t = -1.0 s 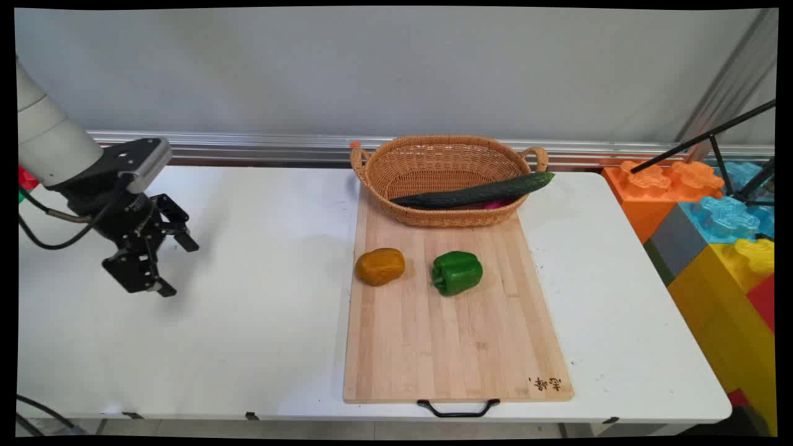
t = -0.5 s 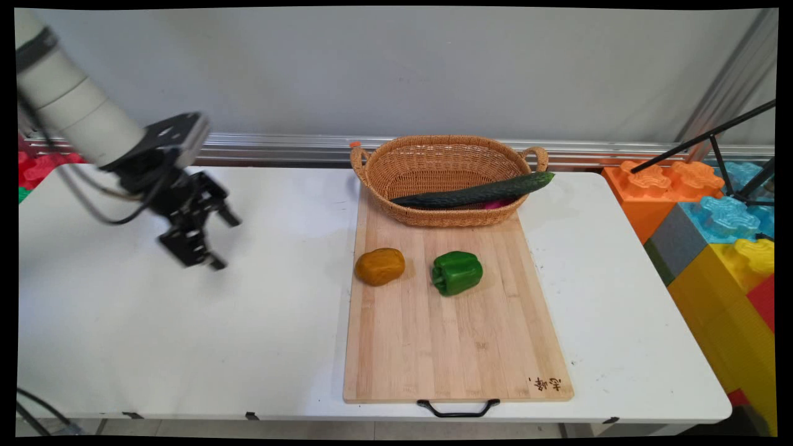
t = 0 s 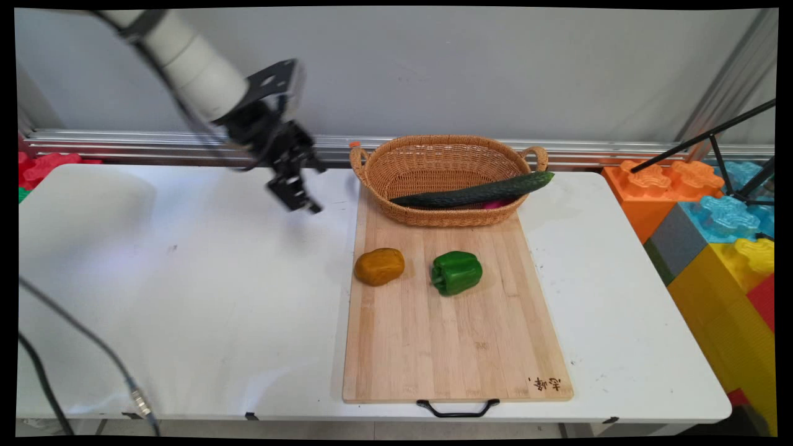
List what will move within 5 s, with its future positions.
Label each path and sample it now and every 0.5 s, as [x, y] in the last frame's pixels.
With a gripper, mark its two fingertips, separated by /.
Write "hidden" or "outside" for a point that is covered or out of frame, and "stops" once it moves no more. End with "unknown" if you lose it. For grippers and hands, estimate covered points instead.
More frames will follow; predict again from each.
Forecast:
long dark green cucumber: [473, 193] [473, 193] [473, 193] [473, 193] [473, 192] [478, 189] [493, 185] [507, 182] [509, 218] [483, 283] [464, 312]
black two-finger gripper: [318, 209]/[323, 170] [372, 202]/[373, 165] [425, 194]/[424, 159] [452, 199]/[449, 170] [456, 204]/[453, 185] [462, 202]/[459, 187] [474, 199]/[471, 184] [487, 196]/[483, 180] [486, 233]/[482, 216] [457, 297]/[455, 280] [442, 328]/[442, 310]

